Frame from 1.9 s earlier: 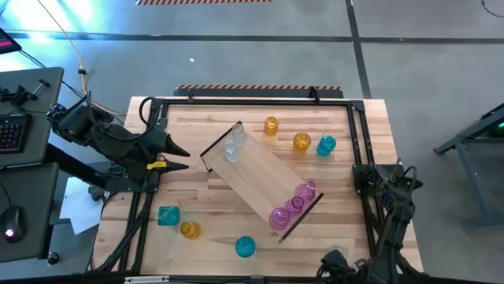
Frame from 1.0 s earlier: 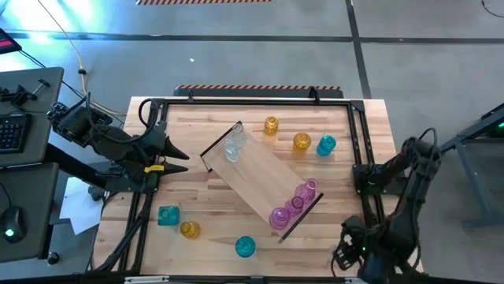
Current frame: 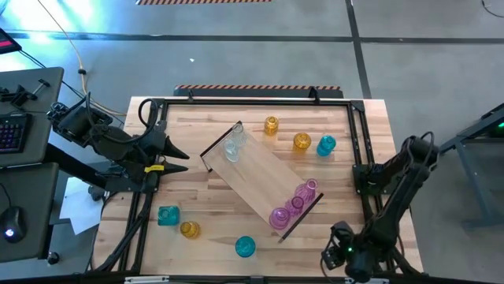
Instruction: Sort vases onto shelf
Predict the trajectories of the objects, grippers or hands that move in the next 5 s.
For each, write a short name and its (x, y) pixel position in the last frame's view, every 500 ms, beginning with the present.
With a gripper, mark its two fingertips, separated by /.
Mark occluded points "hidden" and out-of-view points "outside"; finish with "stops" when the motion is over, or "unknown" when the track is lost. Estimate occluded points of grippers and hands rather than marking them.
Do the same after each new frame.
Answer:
clear glass vase: (339, 255) (339, 255) (338, 255) (337, 254) (321, 250) (295, 242) (262, 199) (258, 173) (265, 173) (276, 173) (272, 176)
robot's left gripper: (190, 159)/(189, 169) (190, 159)/(189, 169) (190, 159)/(189, 169) (190, 159)/(189, 169) (190, 159)/(189, 169) (190, 159)/(188, 169) (191, 156)/(190, 167) (207, 157)/(207, 167) (245, 155)/(248, 164) (244, 155)/(247, 164) (227, 135)/(230, 143)
robot's right gripper: (331, 259)/(339, 256) (331, 261)/(339, 257) (337, 260)/(338, 260) (334, 259)/(334, 259) (329, 268)/(329, 268) (307, 255)/(307, 255) (272, 200)/(272, 200) (266, 170)/(266, 170) (272, 170)/(272, 170) (283, 169)/(283, 169) (279, 171)/(279, 171)

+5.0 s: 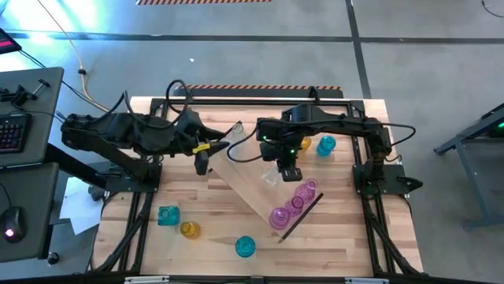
clear glass vase: (272, 176) (269, 178) (266, 181) (266, 181) (266, 181) (266, 181) (266, 181) (266, 181) (264, 181) (255, 180) (246, 179)
robot's left gripper: (227, 135)/(230, 143) (229, 138)/(233, 146) (236, 150)/(238, 158) (253, 168)/(251, 177) (259, 173)/(255, 182) (265, 173)/(261, 182) (269, 178)/(265, 186) (269, 174)/(264, 182) (264, 177)/(259, 185) (255, 177)/(251, 184) (246, 175)/(243, 182)
robot's right gripper: (279, 171)/(279, 171) (271, 172)/(269, 168) (273, 150)/(273, 146) (300, 123)/(300, 122) (323, 119)/(323, 117) (320, 120)/(321, 118) stops

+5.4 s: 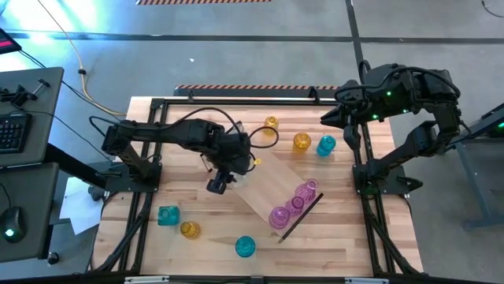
clear glass vase: (239, 177) (235, 175) (230, 172) (226, 169) (224, 164) (223, 160) (221, 155) (222, 159) (223, 163) (221, 162) (219, 160)
robot's left gripper: (238, 174)/(235, 181) (233, 169)/(230, 176) (226, 165)/(224, 173) (224, 162)/(222, 170) (221, 158)/(220, 166) (220, 156)/(219, 164) (219, 152)/(218, 160) (250, 148)/(251, 157) (244, 147)/(248, 151) (245, 156)/(246, 156) (257, 160)/(257, 160)

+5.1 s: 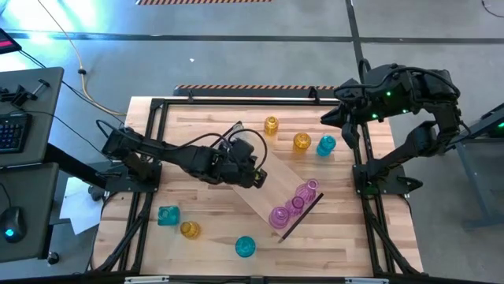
robot's left gripper: (256, 158)/(256, 158) (267, 162)/(267, 162) (275, 169)/(275, 169) (278, 163)/(278, 163) (280, 161)/(280, 161) (279, 161)/(279, 161) (276, 164)/(276, 164) (272, 164)/(272, 164) (269, 162)/(269, 162) (273, 164)/(273, 164) (271, 135)/(271, 135)
robot's right gripper: (321, 122)/(321, 120) (321, 115)/(322, 114) (321, 113)/(322, 112) (321, 113)/(322, 112) (321, 114)/(322, 112) (321, 114)/(322, 112) (321, 114)/(322, 112) (321, 114)/(322, 112) (321, 114)/(322, 112) (321, 114)/(321, 112) (321, 108)/(322, 107)

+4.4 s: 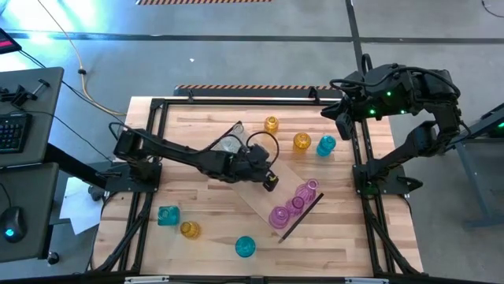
robot's left gripper: (271, 164)/(271, 164) (274, 146)/(274, 146) (222, 87)/(222, 87) (179, 74)/(179, 74) (171, 81)/(171, 81) (173, 73)/(173, 73) (181, 73)/(181, 73) (182, 71)/(182, 71) (180, 63)/(180, 63) (177, 57)/(177, 57) (177, 56)/(177, 57)
robot's right gripper: (321, 114)/(322, 112) (321, 110)/(322, 109) (320, 103)/(321, 101) (284, 93)/(285, 92) (307, 82)/(308, 81) (315, 99)/(316, 98) (316, 99)/(317, 98) (317, 103)/(318, 103) (321, 112)/(322, 111) (321, 111)/(322, 111) (319, 108)/(320, 108)

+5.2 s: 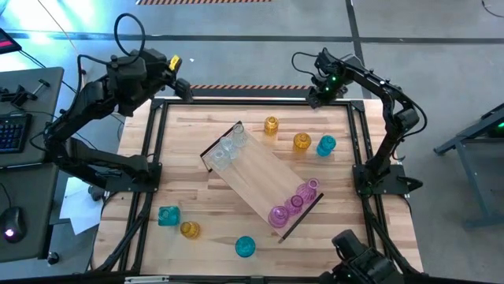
robot's right gripper: (318, 107)/(319, 106) (316, 104)/(317, 103) (312, 98)/(313, 98) (305, 105)/(306, 105) (300, 104)/(301, 103) (312, 114)/(313, 112) (308, 123)/(315, 118) (304, 130)/(309, 123) (303, 137)/(309, 131) (301, 136)/(307, 129) (298, 139)/(303, 132)

